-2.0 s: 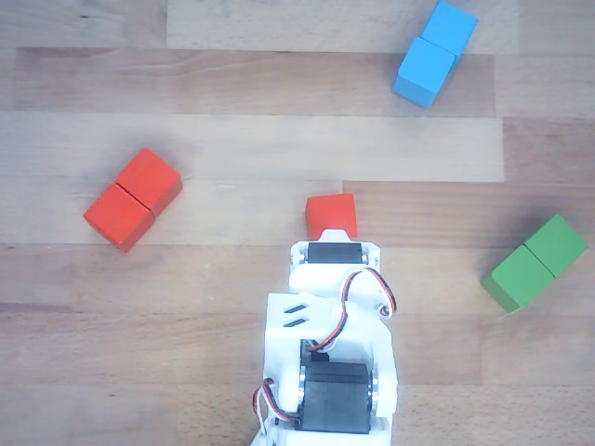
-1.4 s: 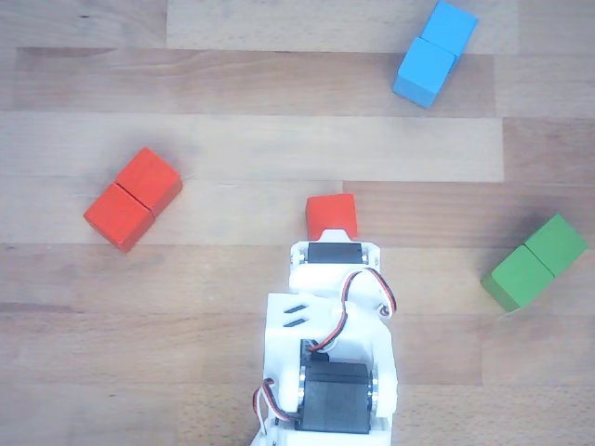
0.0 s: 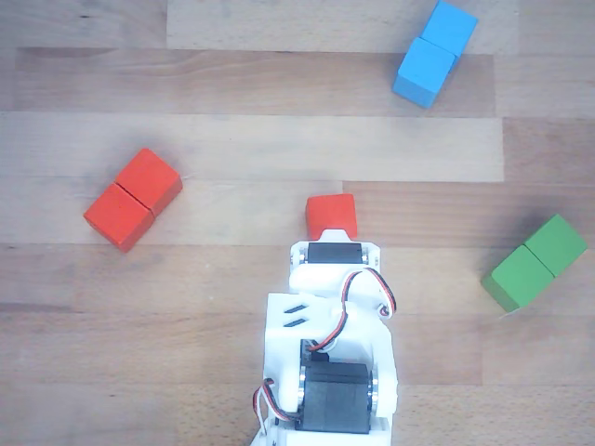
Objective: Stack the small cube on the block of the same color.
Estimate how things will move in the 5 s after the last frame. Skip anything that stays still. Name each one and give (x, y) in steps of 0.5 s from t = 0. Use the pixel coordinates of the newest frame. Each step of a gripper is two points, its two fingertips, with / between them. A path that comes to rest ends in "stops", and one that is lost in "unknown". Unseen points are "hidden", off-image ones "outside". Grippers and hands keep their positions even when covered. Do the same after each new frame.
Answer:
gripper: (329, 264)/(329, 273) (329, 264)/(329, 273) (329, 264)/(329, 273) (331, 251)/(331, 261) (337, 206)/(337, 216) (341, 166)/(341, 177) (340, 164)/(340, 175) (339, 169)/(339, 189) (337, 178)/(337, 214) (336, 169)/(337, 218) (333, 168)/(338, 219)

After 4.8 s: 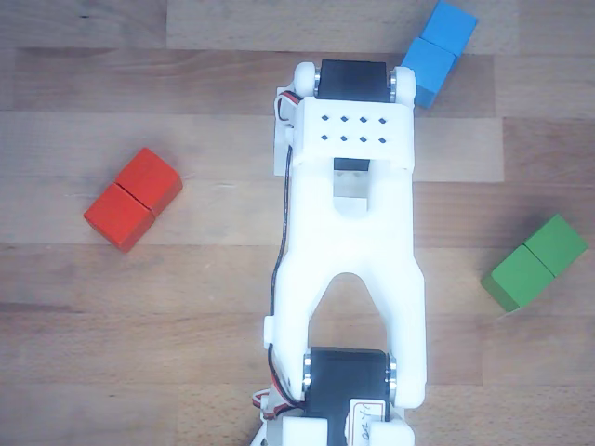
gripper: (335, 167)/(337, 218) (330, 168)/(339, 219) (328, 179)/(338, 229) (327, 188)/(337, 236) (328, 192)/(336, 237) (329, 199)/(336, 236) (328, 190)/(335, 228) (311, 170)/(321, 212) (250, 185)/(265, 224) (189, 199)/(209, 236) (139, 208)/(163, 243)

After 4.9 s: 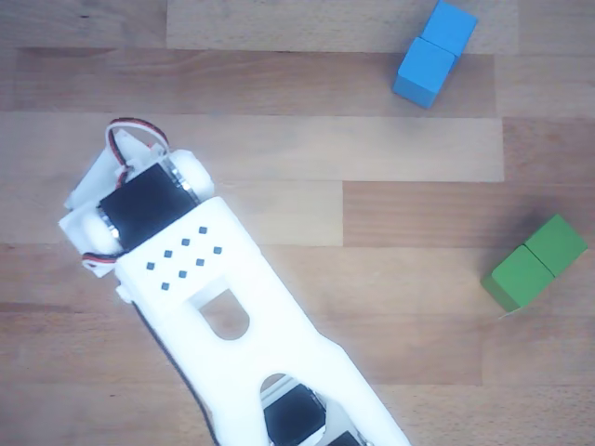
gripper: (140, 211)/(165, 246) (133, 197)/(156, 232) (125, 184)/(148, 218) (118, 170)/(139, 203) (115, 165)/(140, 205) (112, 160)/(140, 205) (123, 149)/(152, 198) (194, 127)/(217, 177) (327, 99)/(337, 145) (341, 214)/(341, 230) (334, 255)/(334, 265)

